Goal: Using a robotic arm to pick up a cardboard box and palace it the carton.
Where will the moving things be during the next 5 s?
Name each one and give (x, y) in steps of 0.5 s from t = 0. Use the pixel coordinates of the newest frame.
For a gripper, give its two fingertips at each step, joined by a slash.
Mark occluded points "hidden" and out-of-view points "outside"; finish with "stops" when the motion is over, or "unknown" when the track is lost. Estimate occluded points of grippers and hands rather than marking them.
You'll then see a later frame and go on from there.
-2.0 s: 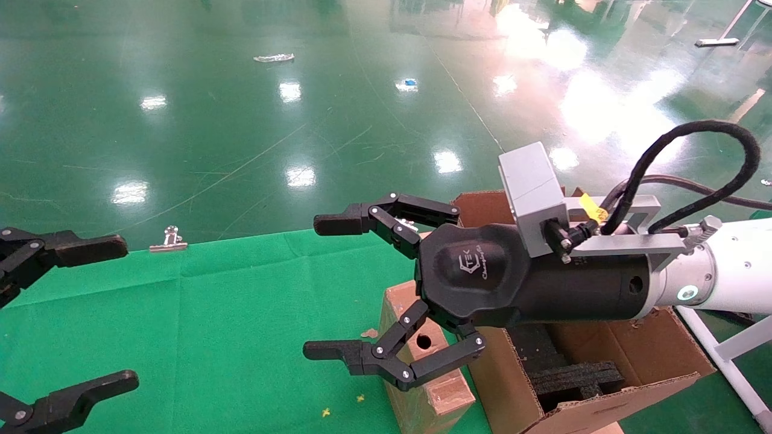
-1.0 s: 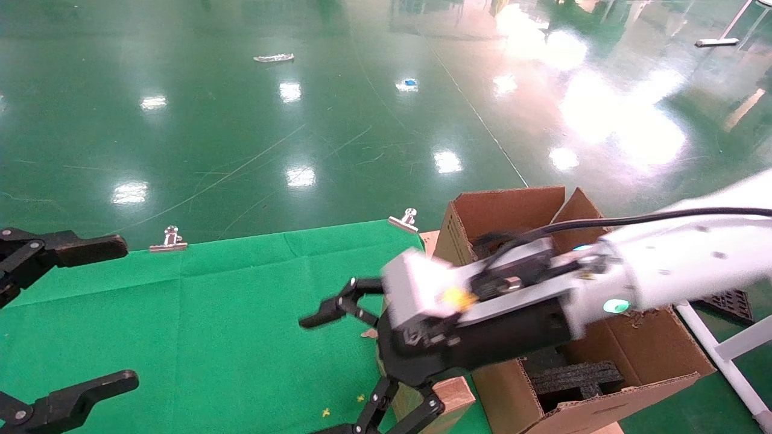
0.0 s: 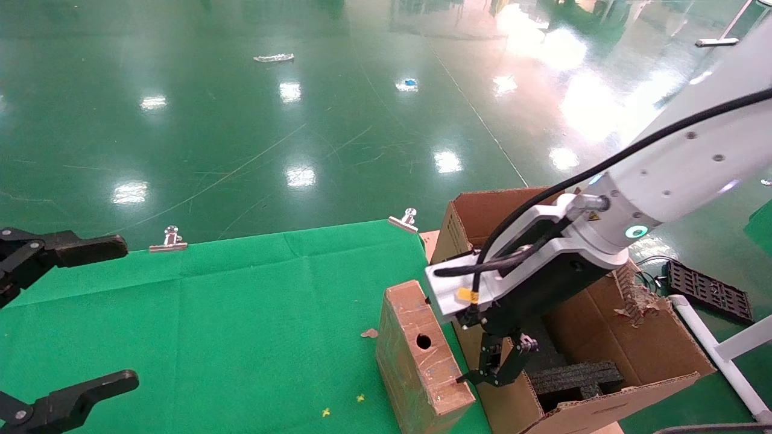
small brown cardboard box: (421, 365) (421, 365) (421, 365) (424, 364) (428, 362) (434, 359) (416, 223) (553, 167) (604, 240) (604, 280) (600, 304)
robot's left gripper: outside/(27, 304) outside/(27, 304) outside/(27, 304) outside/(27, 304) outside/(28, 305) (46, 421)/(41, 313) (63, 385)/(59, 333) (67, 364)/(65, 350) (67, 361)/(66, 353) (65, 374)/(63, 341) (54, 408)/(49, 319)
robot's right gripper: (449, 378)/(424, 316) (465, 377)/(444, 317) (428, 379)/(449, 330) (413, 381)/(441, 339) (422, 386)/(448, 346) (429, 377)/(445, 352) (423, 262)/(431, 253) (553, 169)/(562, 164) (606, 242)/(615, 239) (620, 281)/(629, 279) (607, 307)/(616, 304)

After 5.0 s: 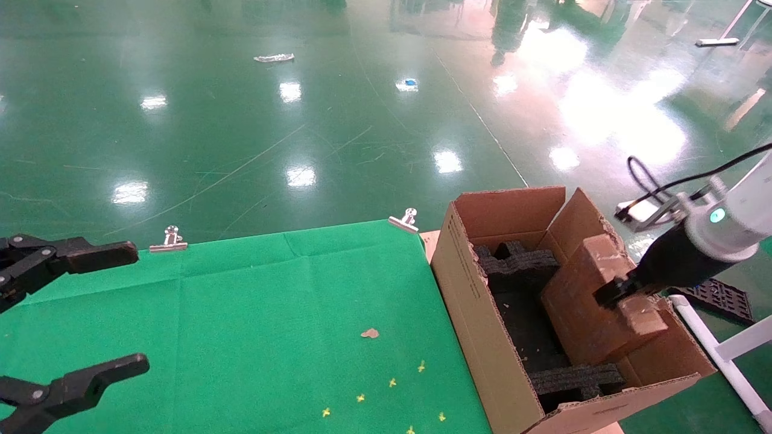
small brown cardboard box: (600, 304) (586, 316) (583, 319) (579, 319) (557, 334) stops
robot's left gripper: (54, 408)/(49, 319) outside/(32, 307) outside/(27, 304) stops
robot's right gripper: (607, 307)/(616, 304) (588, 323)/(596, 321) (589, 326)/(596, 323) (589, 321)/(603, 316) (585, 278)/(612, 268) (567, 210)/(599, 192) (494, 222)/(519, 197) (415, 249)/(433, 213) (356, 283)/(368, 229) (325, 332)/(331, 247) (322, 360)/(324, 257)

